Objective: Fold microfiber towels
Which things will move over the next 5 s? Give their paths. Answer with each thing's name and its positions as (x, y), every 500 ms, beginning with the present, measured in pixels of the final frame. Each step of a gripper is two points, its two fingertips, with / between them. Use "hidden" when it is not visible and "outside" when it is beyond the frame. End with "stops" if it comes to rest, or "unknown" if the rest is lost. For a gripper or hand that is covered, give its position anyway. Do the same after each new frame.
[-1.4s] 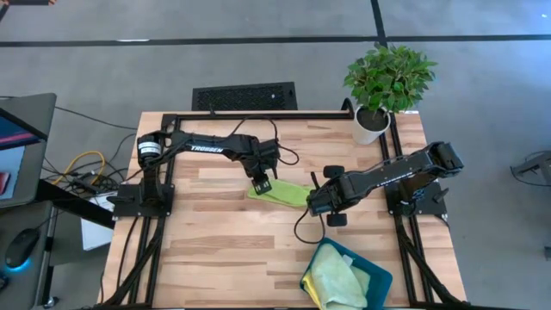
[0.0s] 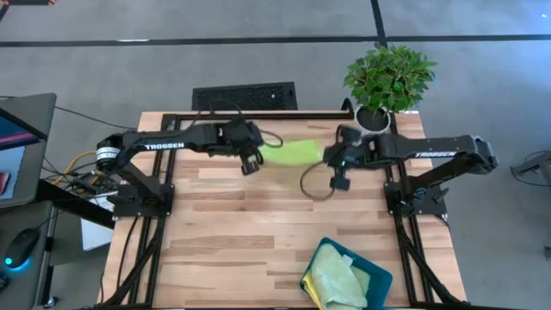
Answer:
lime green microfiber towel: (291, 152) (286, 159) (280, 166) (275, 173) (274, 173) (273, 172) (273, 172) (278, 173) (283, 173) (292, 173) (305, 172)
robot's left gripper: (255, 146)/(255, 146) (250, 184)/(250, 184) (244, 175)/(244, 175) (240, 169)/(240, 169) (236, 165)/(241, 170) (239, 184)/(240, 192) (235, 177)/(237, 185) (234, 176)/(235, 183) (240, 176)/(240, 177) (272, 171)/(272, 171) (301, 172)/(301, 172)
robot's right gripper: (329, 156)/(329, 156) (325, 193)/(325, 193) (315, 169)/(315, 169) (312, 159)/(313, 158) (309, 163)/(311, 153) (303, 190)/(303, 177) (303, 198)/(302, 186) (303, 198)/(302, 186) (307, 198)/(307, 186) (305, 193)/(306, 180) (312, 188)/(313, 174)

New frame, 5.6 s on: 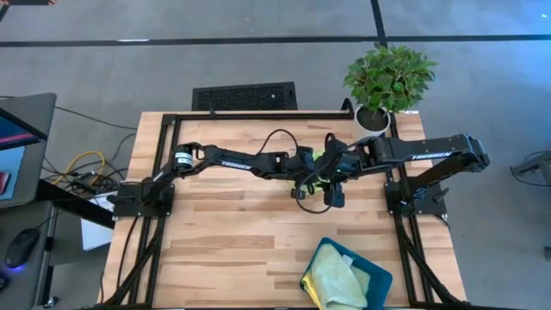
lime green microfiber towel: (311, 172) (311, 172) (308, 173) (306, 174) (306, 174) (306, 174) (306, 174) (311, 180) (321, 202) (334, 231) (346, 260)
robot's left gripper: (314, 173)/(314, 174) (314, 168)/(313, 176) (292, 174)/(292, 182) (278, 174)/(279, 183) (270, 173)/(272, 182) (270, 173)/(272, 182) (270, 173)/(272, 182) (269, 173)/(271, 182) (265, 172)/(266, 181) (264, 178)/(265, 187) (261, 178)/(263, 187)
robot's right gripper: (317, 186)/(318, 173) (321, 187)/(322, 173) (334, 199)/(332, 186) (326, 197)/(323, 185) (317, 193)/(313, 182) (314, 192)/(310, 182) (313, 189)/(311, 179) (317, 188)/(318, 187) (321, 200)/(321, 200) (338, 244)/(338, 243) (353, 274)/(353, 273)

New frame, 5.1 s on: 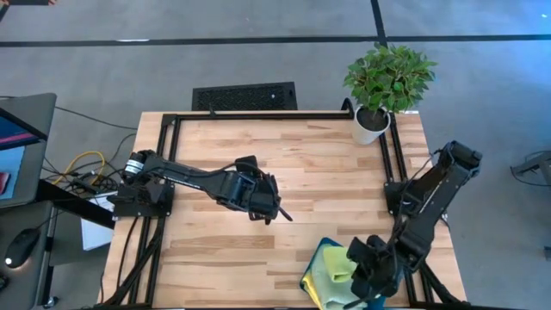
lime green microfiber towel: (349, 265) (343, 273) (341, 276) (345, 275) (346, 275) (350, 272) (356, 262) (358, 257) stops
teal plastic bin: (346, 281) (346, 281) (346, 281) (346, 281) (346, 281) (351, 276) (358, 265) (360, 260) stops
pale mint towel: (338, 280) (337, 281) (337, 282) (337, 282) (337, 282) (341, 277) (347, 266) (349, 261) stops
yellow towel: (317, 290) (317, 290) (317, 290) (317, 290) (317, 290) (323, 286) (331, 275) (333, 270) stops
robot's left gripper: (261, 178)/(263, 187) (260, 179)/(263, 188) (259, 182)/(261, 192) (256, 182)/(258, 192) (256, 182)/(257, 192) (256, 182)/(257, 192) (255, 182)/(257, 192) (243, 181)/(244, 190) (227, 173)/(227, 174) (229, 177)/(229, 177) (228, 170)/(228, 170)
robot's right gripper: (352, 276)/(352, 276) (344, 290)/(344, 288) (338, 295)/(340, 287) (346, 288)/(350, 275) (352, 283)/(357, 272) (362, 274)/(368, 263) (374, 251)/(381, 241) (352, 238)/(356, 226) (357, 191)/(357, 189) (362, 185)/(362, 184) (357, 204)/(357, 204)

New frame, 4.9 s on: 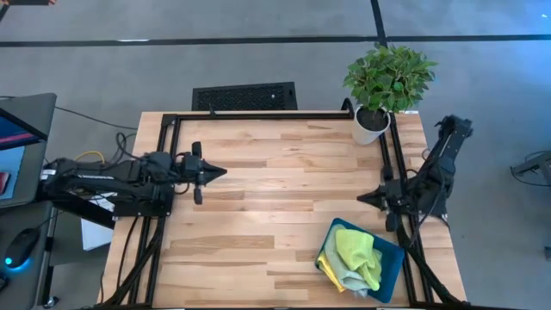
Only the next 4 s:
robot's right gripper: (358, 197)/(358, 197) (355, 215)/(354, 214) (353, 217)/(353, 217) (351, 213)/(350, 211) stops

